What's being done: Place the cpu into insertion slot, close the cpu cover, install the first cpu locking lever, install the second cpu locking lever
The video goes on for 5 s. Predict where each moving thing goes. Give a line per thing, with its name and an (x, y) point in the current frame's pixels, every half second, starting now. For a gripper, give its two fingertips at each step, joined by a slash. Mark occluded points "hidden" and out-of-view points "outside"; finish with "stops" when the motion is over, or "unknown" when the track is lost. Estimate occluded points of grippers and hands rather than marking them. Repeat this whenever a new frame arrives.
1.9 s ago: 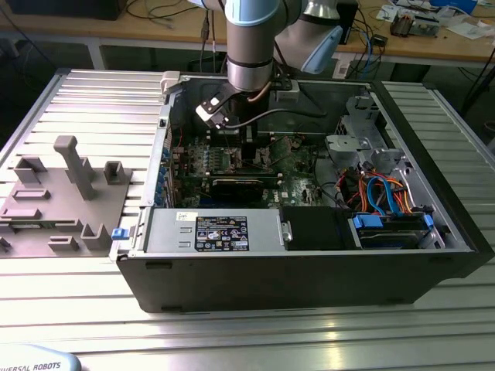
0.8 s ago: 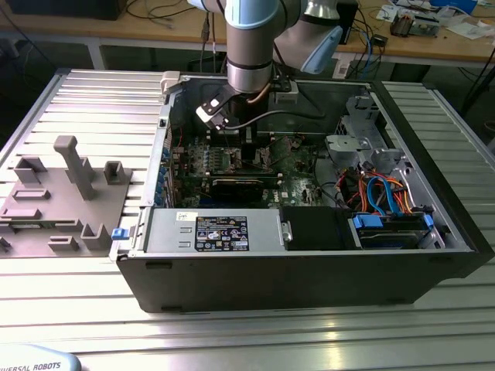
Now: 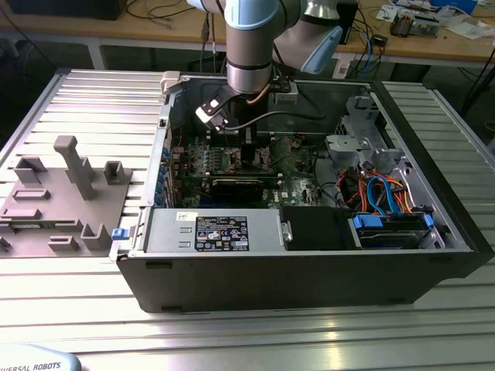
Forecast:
gripper: (246, 167)/(246, 153) (246, 167)/(246, 154) (247, 167)/(246, 154) (247, 164)/(247, 152) (247, 160)/(247, 160) (247, 159)/(247, 158) (248, 155)/(248, 155) (248, 152)/(248, 152) (248, 150)/(248, 150) (249, 148)/(249, 148) (249, 144)/(249, 144)

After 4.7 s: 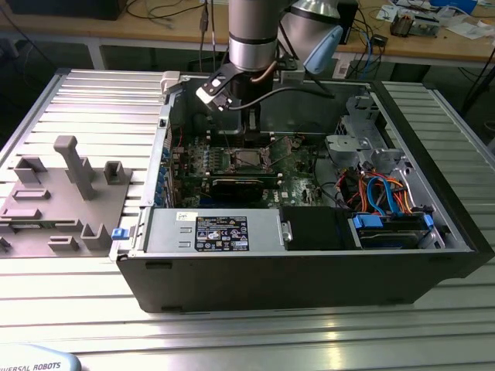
gripper: (249, 147)/(249, 146) (249, 143)/(249, 143) (250, 138)/(250, 138) (250, 135)/(250, 135) (250, 135)/(250, 135) (251, 135)/(251, 135) (255, 135)/(255, 135) (259, 135)/(259, 135) (265, 135)/(265, 135) (272, 136)/(272, 136) (279, 137)/(279, 137)

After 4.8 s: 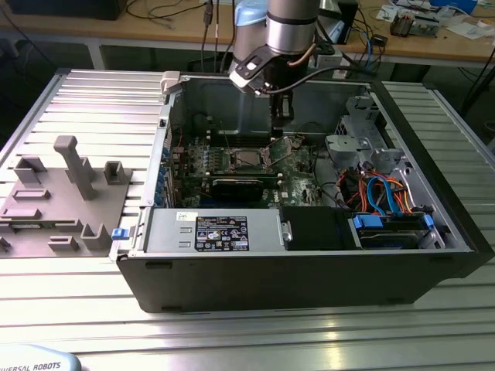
gripper: (277, 136)/(277, 136) (286, 137)/(286, 137) (293, 139)/(293, 138) (298, 141)/(298, 141) (302, 145)/(302, 144) (301, 146)/(301, 146) (296, 146)/(296, 146) (295, 145)/(295, 145) (293, 145)/(293, 145) (290, 145)/(290, 145) (287, 145)/(287, 145)

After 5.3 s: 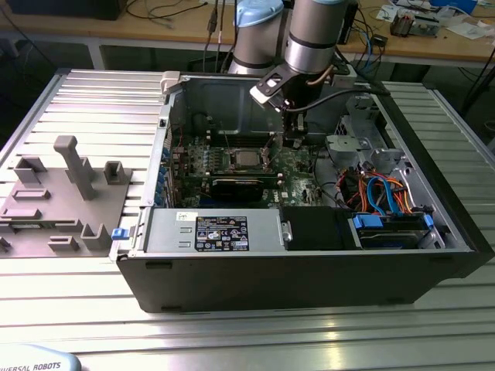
metal CPU socket cover: (273, 148) (270, 147) (268, 147) (265, 147) (248, 158) stops
gripper: (285, 145)/(285, 145) (281, 145)/(281, 145) (275, 145)/(275, 145) (273, 145)/(273, 145) (270, 145)/(270, 145) (265, 145)/(265, 145) (261, 145)/(261, 145) (255, 147)/(255, 147) (248, 151)/(248, 151) (243, 154)/(243, 154) (241, 156)/(241, 156)

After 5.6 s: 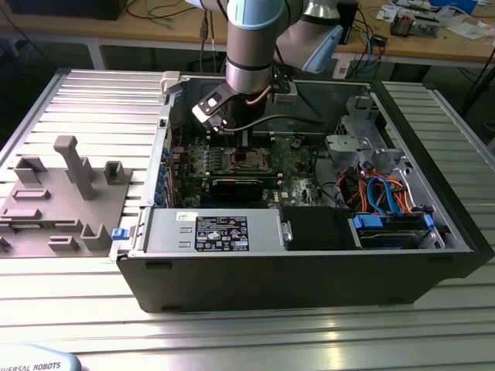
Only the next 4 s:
gripper: (240, 158)/(240, 158) (240, 159)/(240, 159) (241, 158)/(241, 158) (247, 158)/(247, 158) (249, 154)/(248, 154) (249, 150)/(249, 149) (250, 145)/(250, 145) (250, 141)/(250, 141) (250, 141)/(250, 141)

